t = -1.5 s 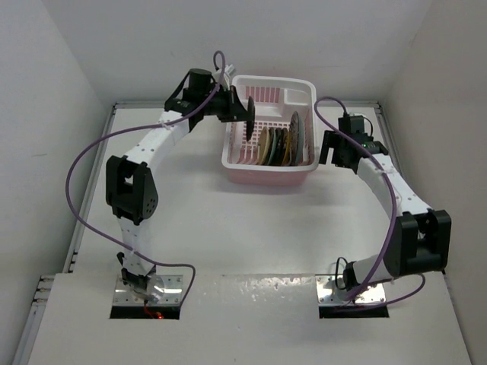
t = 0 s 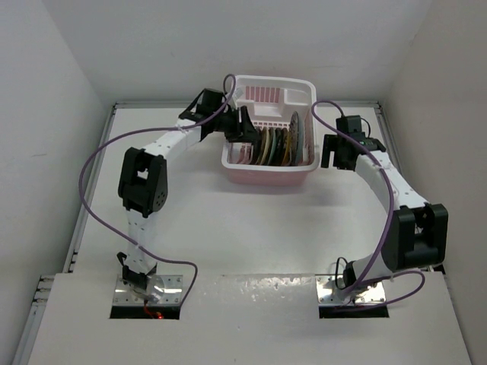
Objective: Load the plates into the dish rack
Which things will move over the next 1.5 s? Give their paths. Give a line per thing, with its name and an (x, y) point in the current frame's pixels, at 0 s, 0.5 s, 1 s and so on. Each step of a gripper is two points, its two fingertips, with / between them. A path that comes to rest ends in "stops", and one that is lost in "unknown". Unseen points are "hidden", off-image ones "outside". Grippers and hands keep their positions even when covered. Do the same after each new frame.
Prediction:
robot's left gripper: (252, 140)/(260, 137) (216, 95)/(231, 99) (113, 174)/(134, 173) (114, 185)/(136, 184)
robot's right gripper: (330, 165)/(358, 167) (347, 159)/(373, 170) (354, 164)/(379, 180) (354, 168)/(378, 184)

